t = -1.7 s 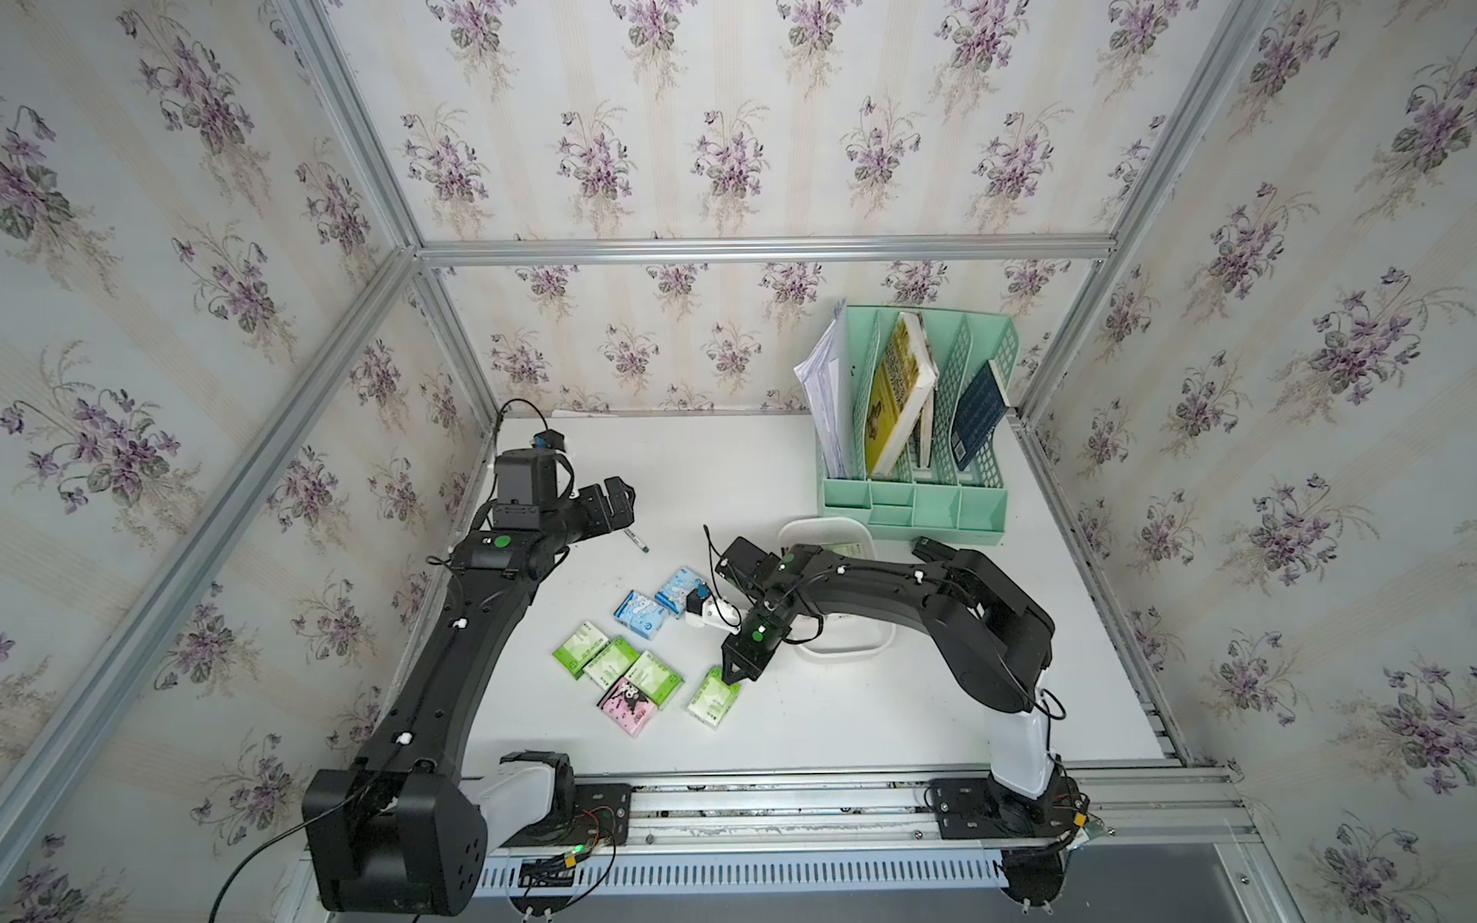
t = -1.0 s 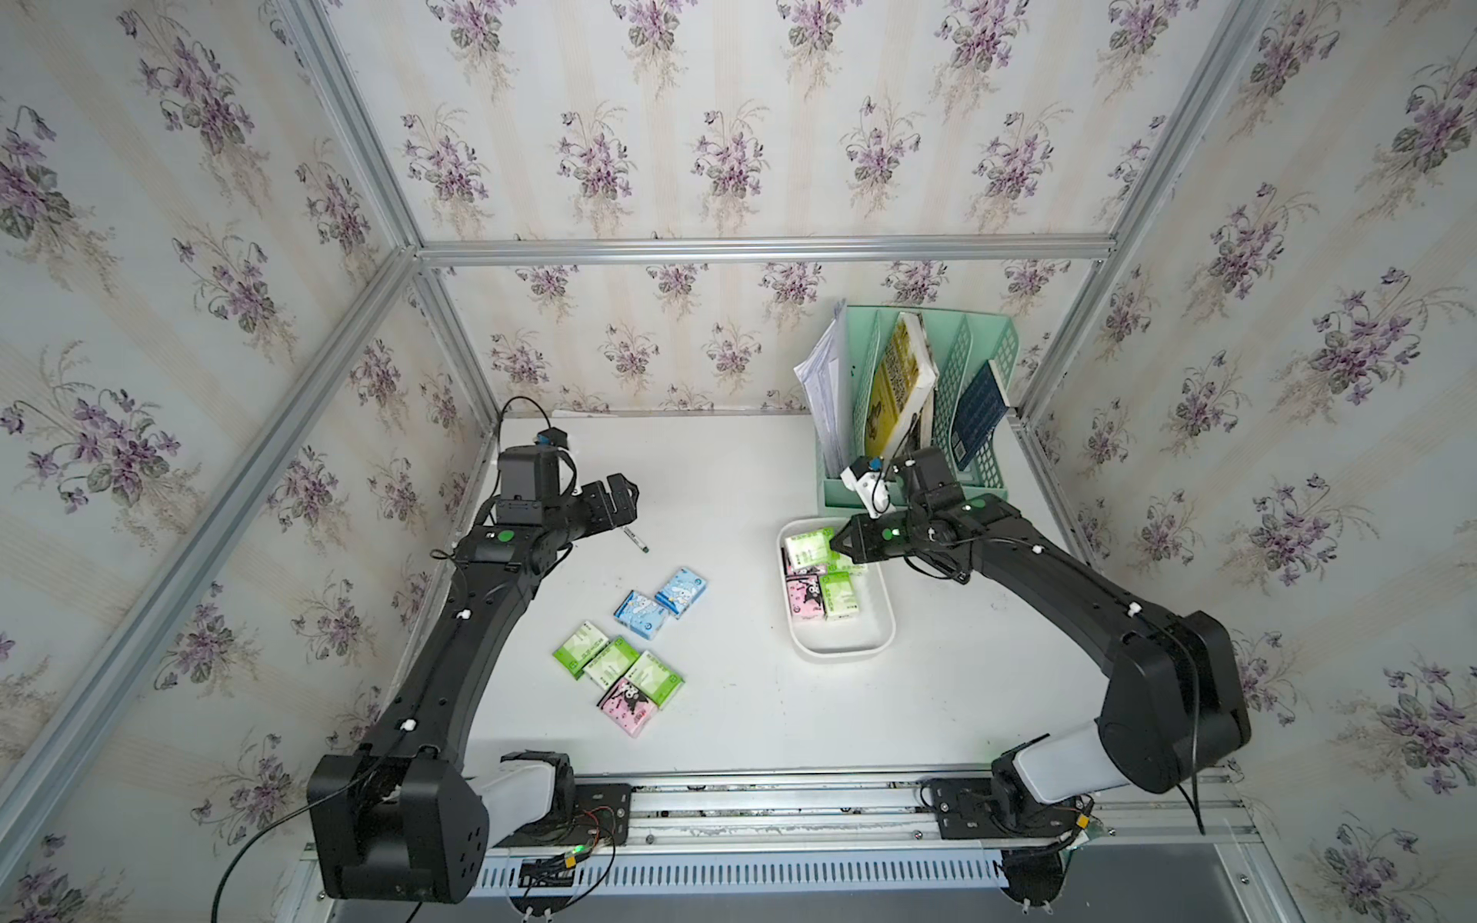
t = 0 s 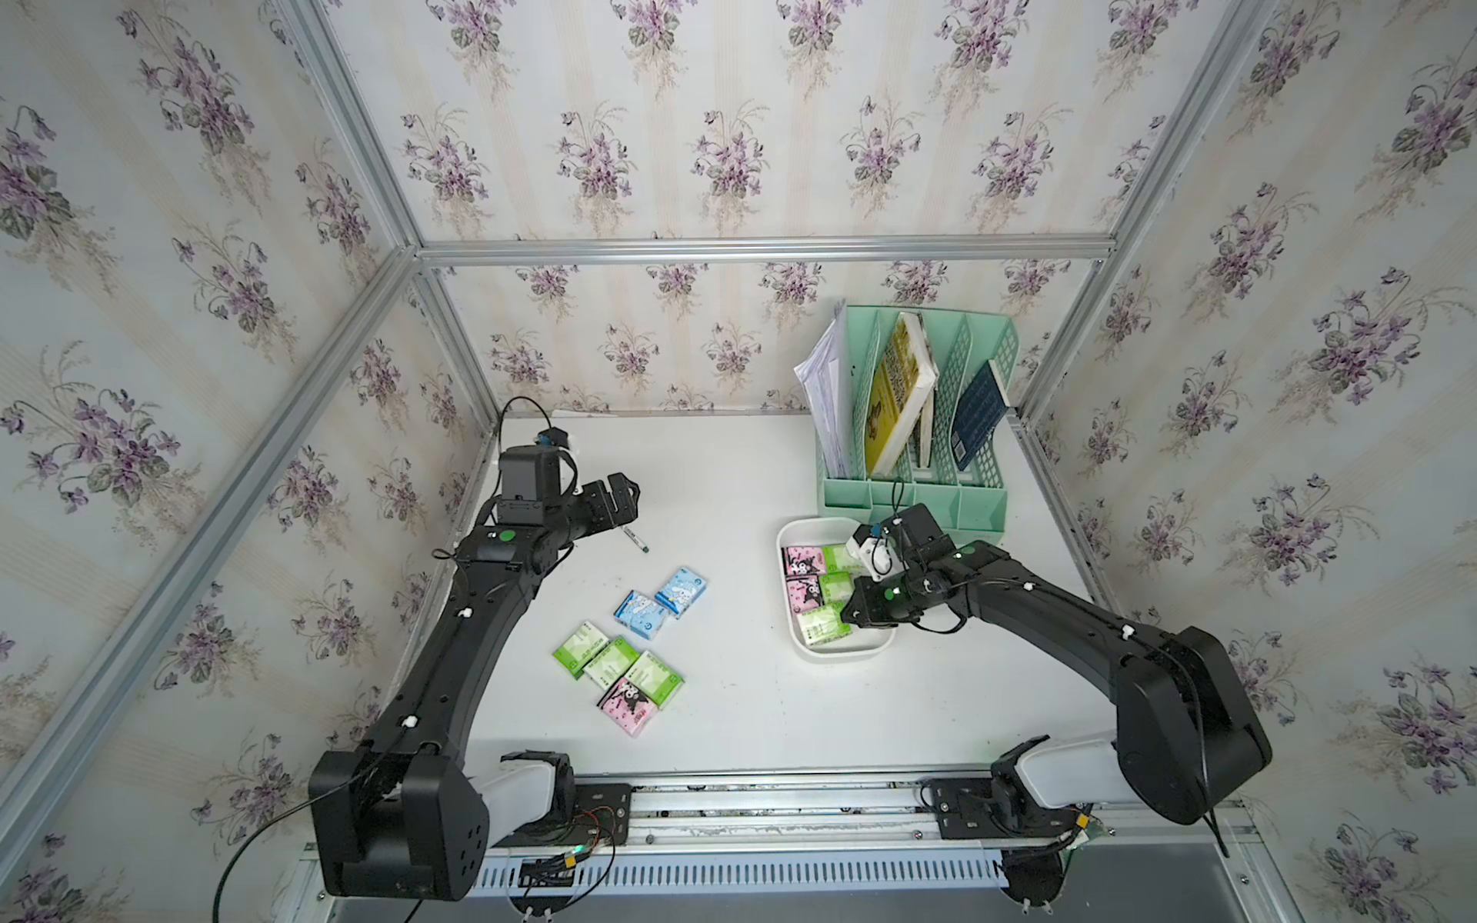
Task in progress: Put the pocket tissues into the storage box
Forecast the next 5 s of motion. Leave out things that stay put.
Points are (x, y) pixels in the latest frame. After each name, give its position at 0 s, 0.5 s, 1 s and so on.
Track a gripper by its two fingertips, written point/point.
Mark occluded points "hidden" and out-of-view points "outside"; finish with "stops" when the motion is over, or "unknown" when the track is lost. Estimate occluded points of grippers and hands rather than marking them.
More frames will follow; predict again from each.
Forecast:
robot's right gripper: (843, 617)/(845, 617) (833, 622)/(844, 622) (838, 627)/(845, 628) (846, 626)/(857, 626) (841, 636)/(848, 636) (821, 613)/(840, 613) (755, 594)/(776, 583) (691, 558)/(713, 550) (683, 576)/(706, 567) (682, 590)/(696, 585) (691, 570)/(693, 569)

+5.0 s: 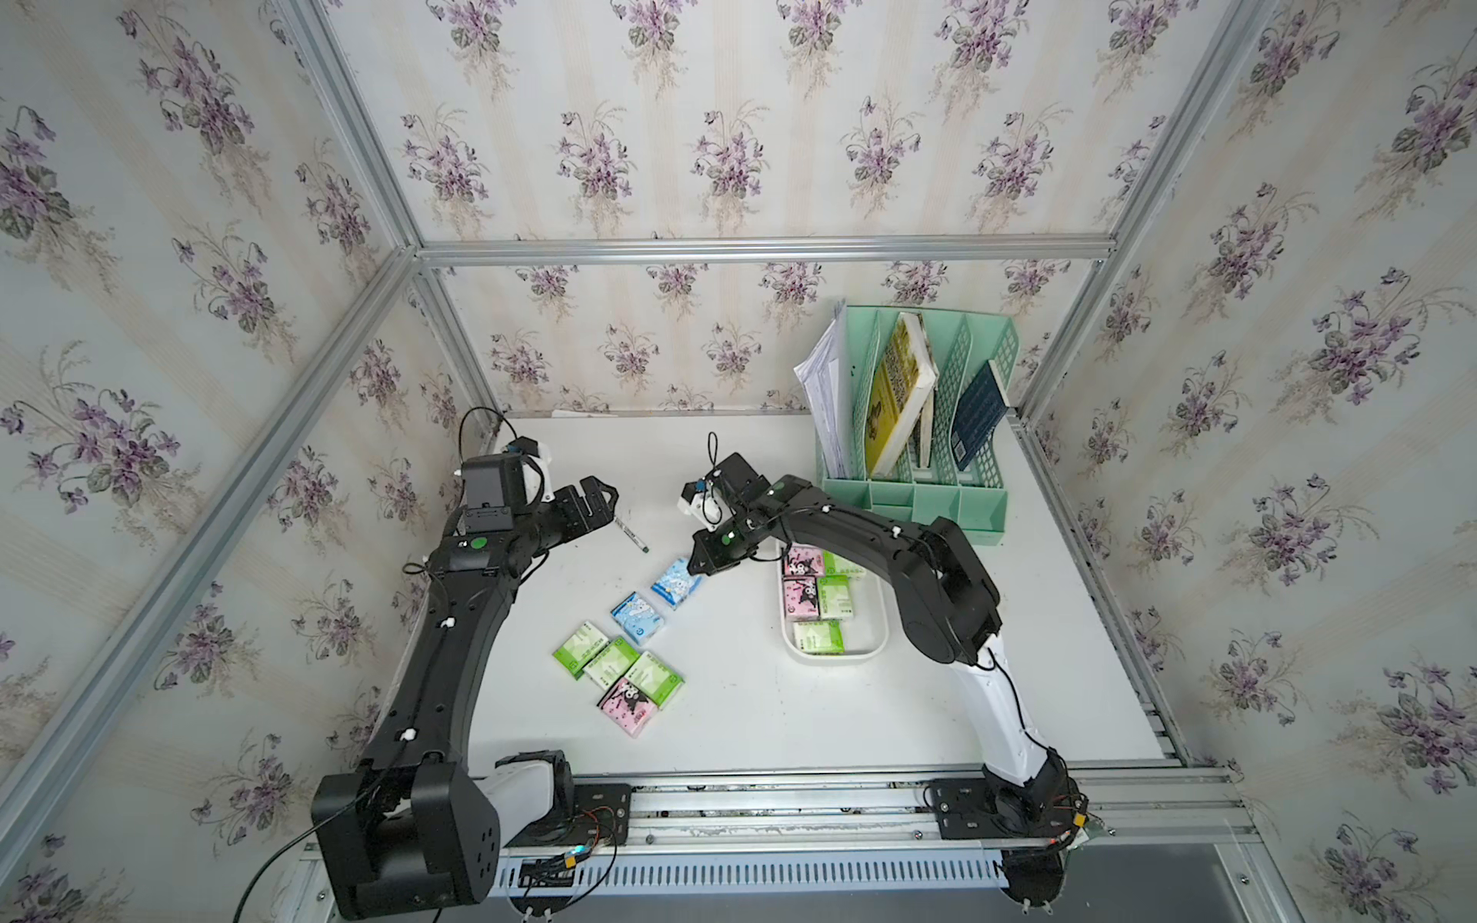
blue tissue pack: (676, 581) (783, 576) (857, 589) (866, 620) (857, 629) (852, 630) (845, 632) (845, 635) stops
robot's right gripper: (691, 569)/(693, 569) (799, 530)/(802, 529) (880, 584)/(882, 583) (882, 601)/(884, 600) (869, 607)/(871, 607) (861, 615)/(866, 614) (838, 597)/(864, 594) (860, 614)/(863, 613) (856, 636)/(858, 636) (839, 591)/(845, 590) (848, 639)/(850, 638)

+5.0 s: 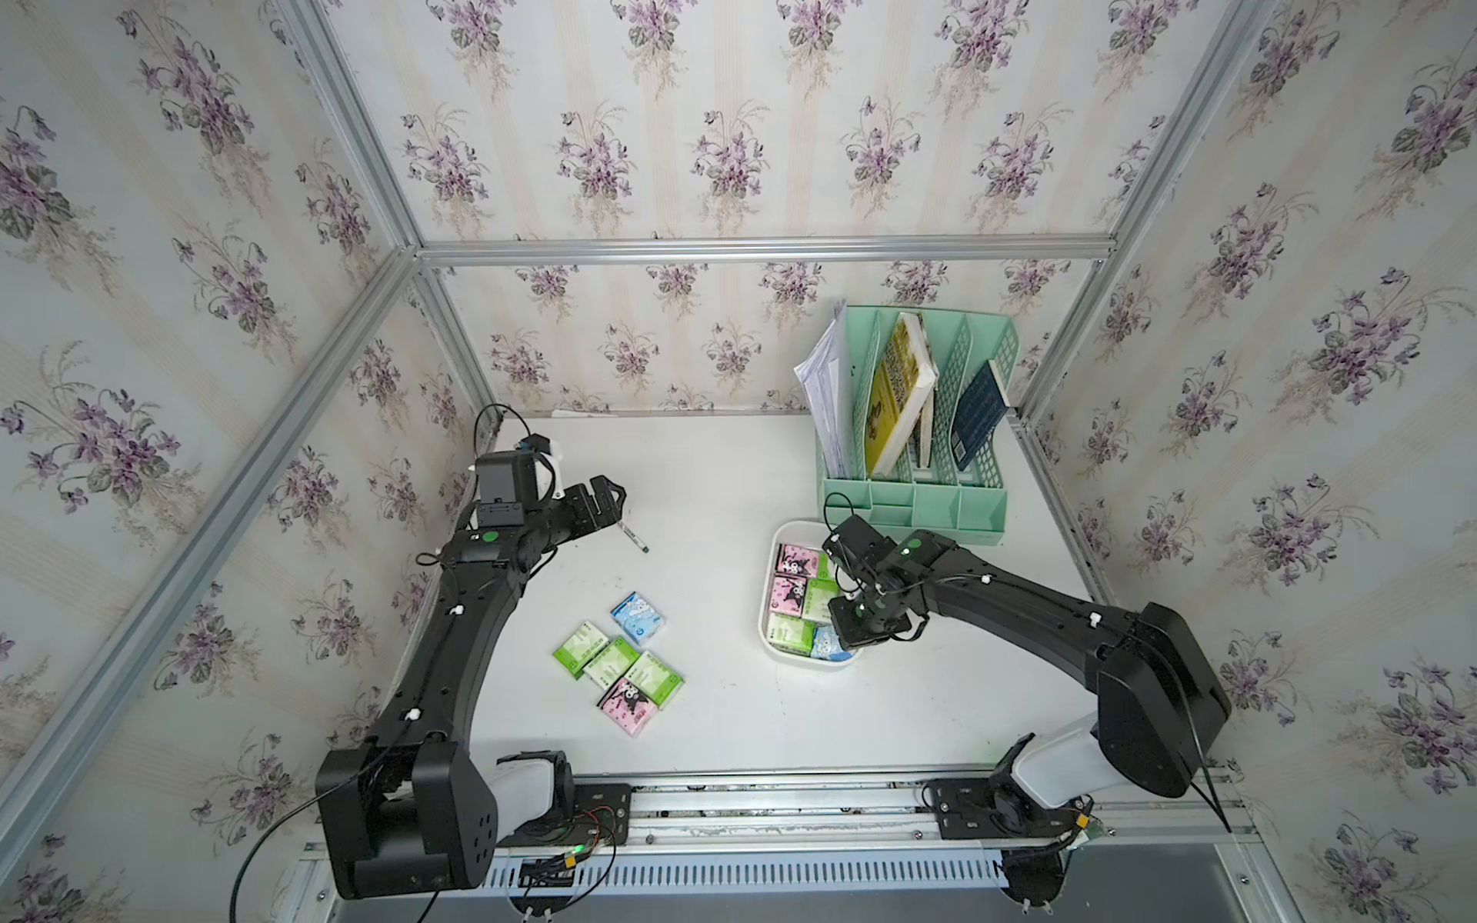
blue tissue pack: (637, 616) (637, 616) (637, 616) (637, 616) (637, 616) (637, 616) (637, 617) (636, 620) (664, 575) (758, 541) (793, 550)
robot's left gripper: (574, 512)/(623, 492) (574, 512)/(623, 493) (573, 515)/(623, 495) (571, 513)/(621, 493) (552, 527)/(599, 499) (557, 525)/(600, 494) (555, 524)/(600, 494) (553, 526)/(599, 496) (558, 524)/(608, 499) (654, 503)/(705, 500) (712, 524)/(757, 526)
robot's right gripper: (848, 639)/(850, 638) (841, 648)/(842, 647) (836, 645)/(838, 644) (783, 567)/(809, 559) (693, 569)/(718, 557) (641, 599)/(662, 584) (636, 619)/(656, 606) (641, 618)/(643, 617) (651, 581)/(653, 580) (777, 529)/(780, 529) (807, 561)/(810, 562)

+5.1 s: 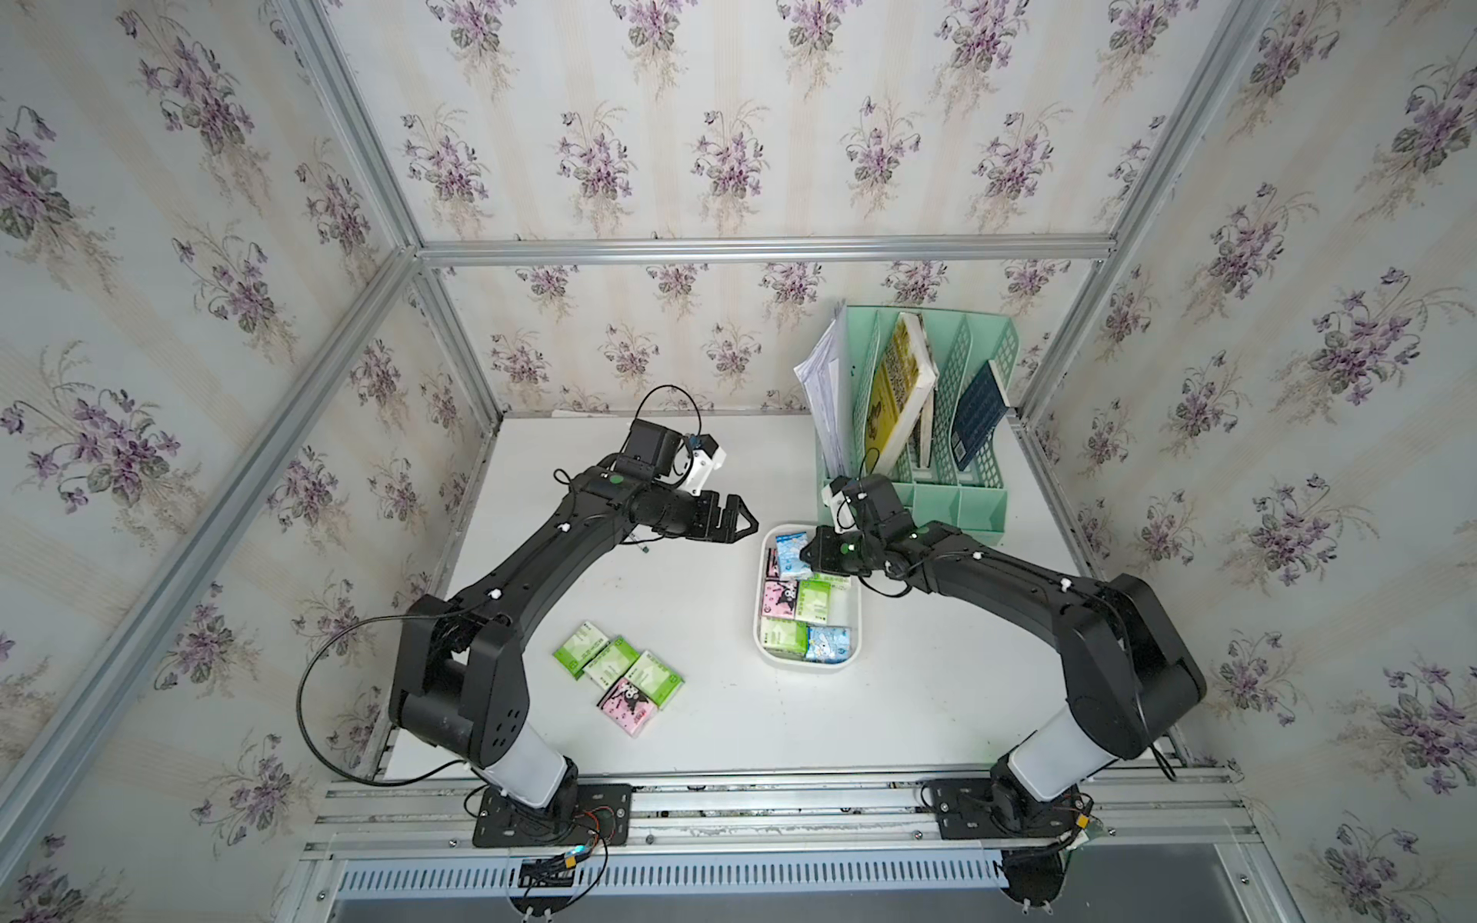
green tissue pack: (655, 678) (655, 678) (655, 678) (655, 678) (655, 678) (655, 678) (655, 678) (655, 678) (655, 678) (659, 675) (703, 594)
robot's left gripper: (712, 524)/(757, 527) (708, 528)/(753, 532) (706, 527)/(751, 532) (702, 523)/(749, 528) (684, 519)/(733, 522) (606, 518)/(655, 503) (571, 533)/(617, 509) (571, 535)/(616, 510) (555, 533)/(601, 505) (548, 537)/(594, 508) (561, 531)/(608, 505)
robot's right gripper: (802, 554)/(806, 555) (791, 554)/(795, 554) (775, 557)/(783, 558) (767, 553)/(784, 556) (764, 545)/(791, 549) (716, 541)/(743, 532) (664, 645)/(681, 624) (661, 670)/(676, 648) (646, 678)/(660, 657) (655, 671)/(655, 670) (686, 573)/(689, 571)

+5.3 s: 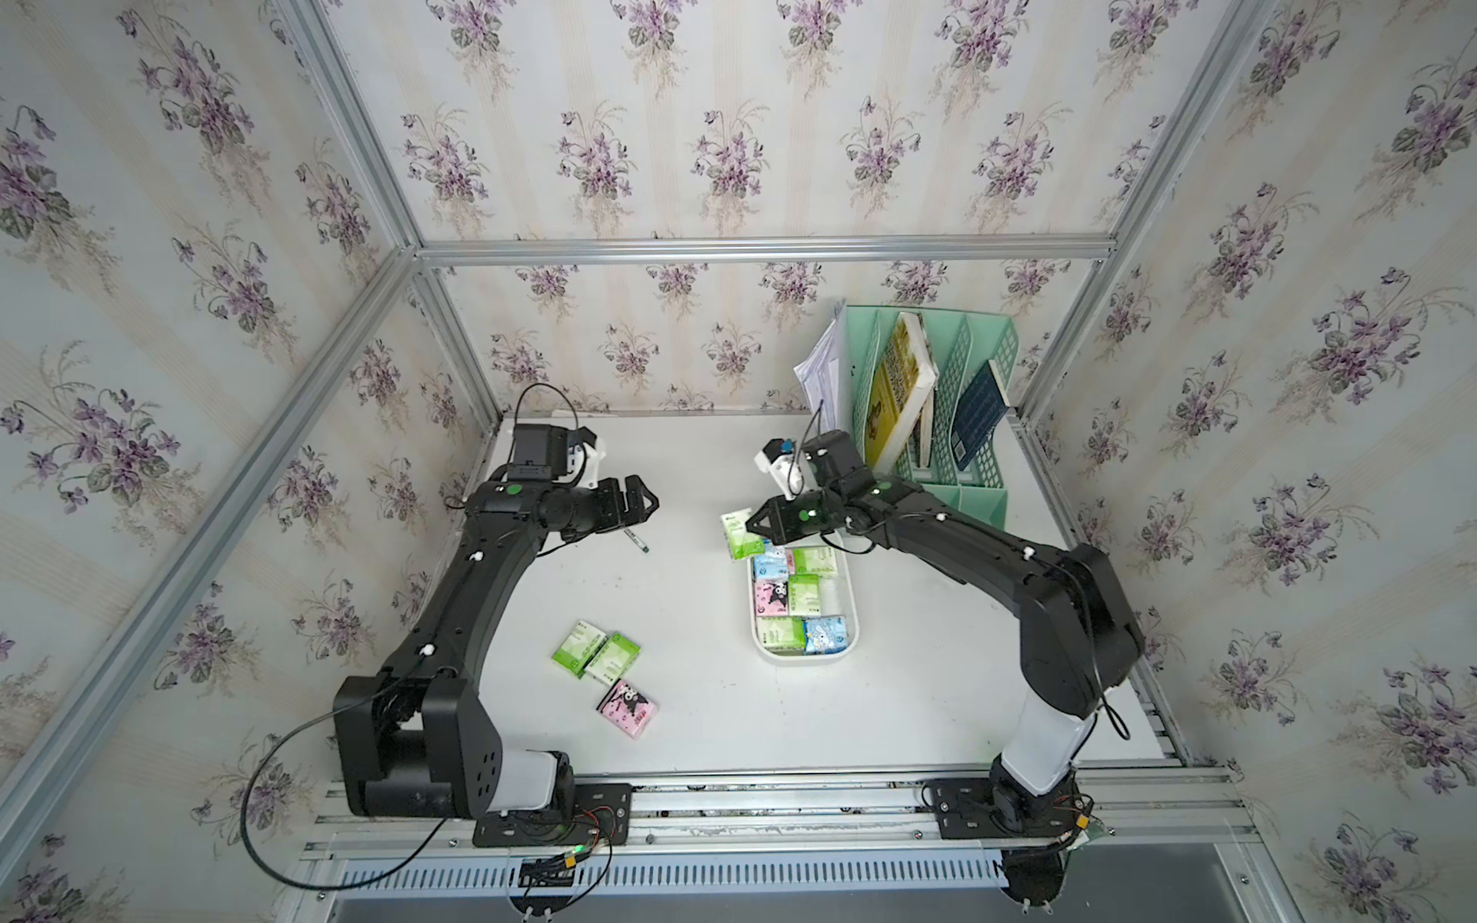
green tissue pack: (745, 533) (826, 533) (812, 544) (800, 552) (793, 554) (790, 554) hidden (789, 554) (789, 554) (789, 554) hidden
robot's left gripper: (609, 518)/(657, 503) (685, 515)/(732, 509) (685, 512)/(732, 507) (679, 513)/(727, 509) (667, 513)/(717, 508) (621, 513)/(671, 499) (553, 544)/(602, 515) (534, 551)/(579, 517) stops
robot's right gripper: (748, 526)/(751, 526) (831, 529)/(834, 529) (820, 537)/(823, 537) (804, 545)/(807, 545) (793, 549)/(801, 549) (784, 520)/(807, 520) (688, 578)/(706, 566) (641, 643)/(654, 626) (626, 650)/(640, 632) (620, 660)/(633, 642) (626, 646)/(628, 644)

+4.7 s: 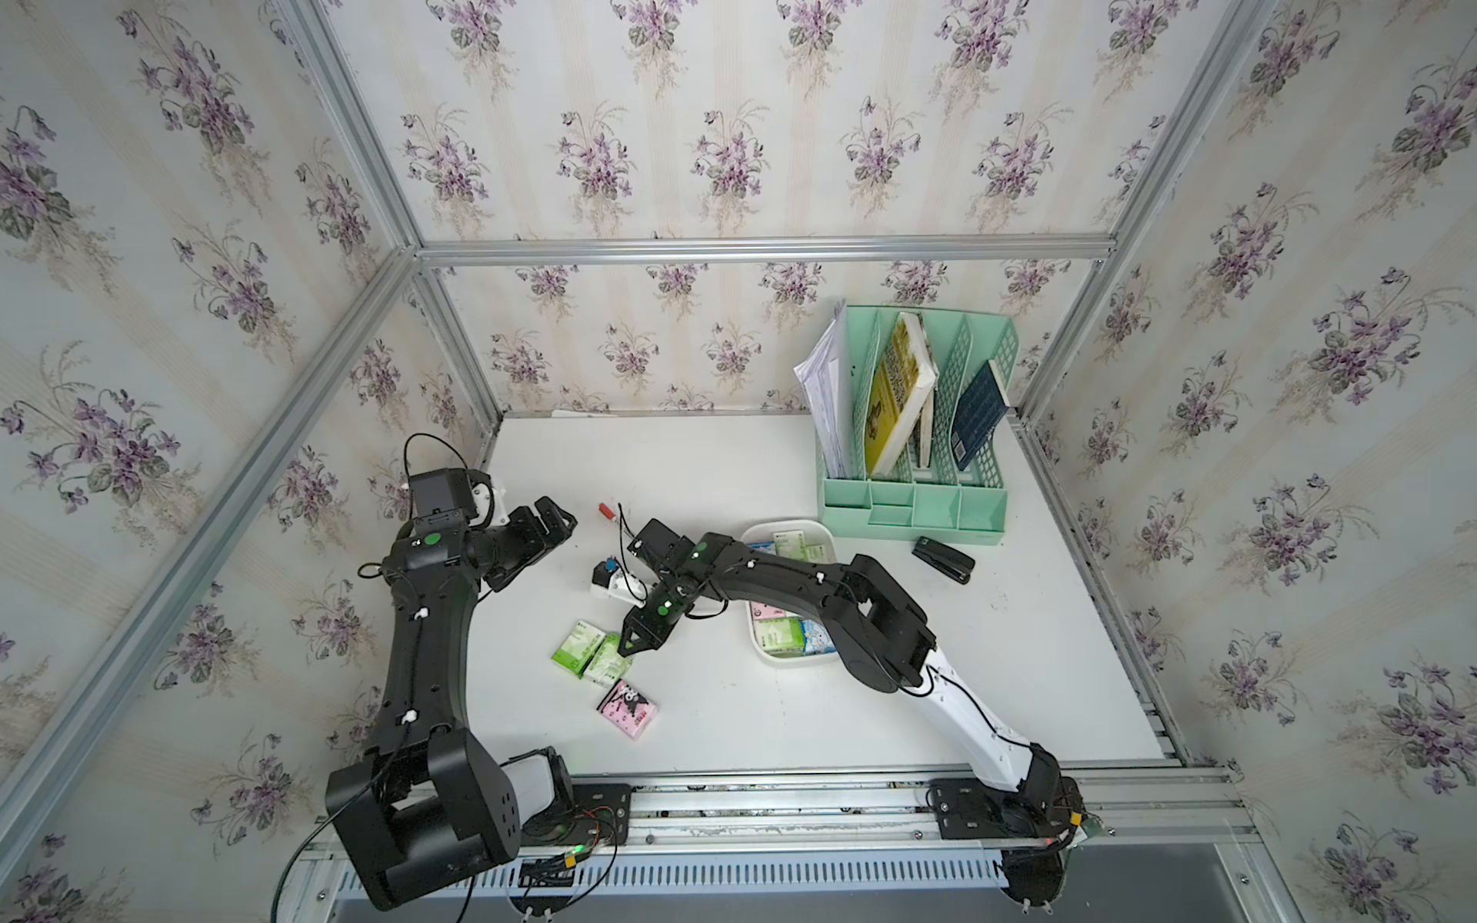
green tissue pack: (612, 660) (638, 617) (696, 544) (766, 581) (775, 598) (771, 596) (768, 593) (768, 593) hidden hidden hidden
robot's left gripper: (528, 556)/(573, 521) (531, 555)/(575, 520) (560, 535)/(604, 506) (591, 526)/(636, 501) (591, 525)/(637, 500) (587, 524)/(634, 500) (586, 524)/(634, 500) (586, 523)/(633, 500) (551, 532)/(598, 501) (513, 548)/(557, 510) (513, 562)/(558, 524)
robot's right gripper: (622, 654)/(626, 649) (647, 619)/(649, 617) (702, 538)/(705, 537) (790, 574)/(793, 573) (794, 602)/(797, 601) (785, 592)/(788, 592) (783, 585)/(786, 585) (768, 580)/(789, 581) (702, 600)/(724, 583) (636, 678)/(649, 652) (626, 714)/(640, 688)

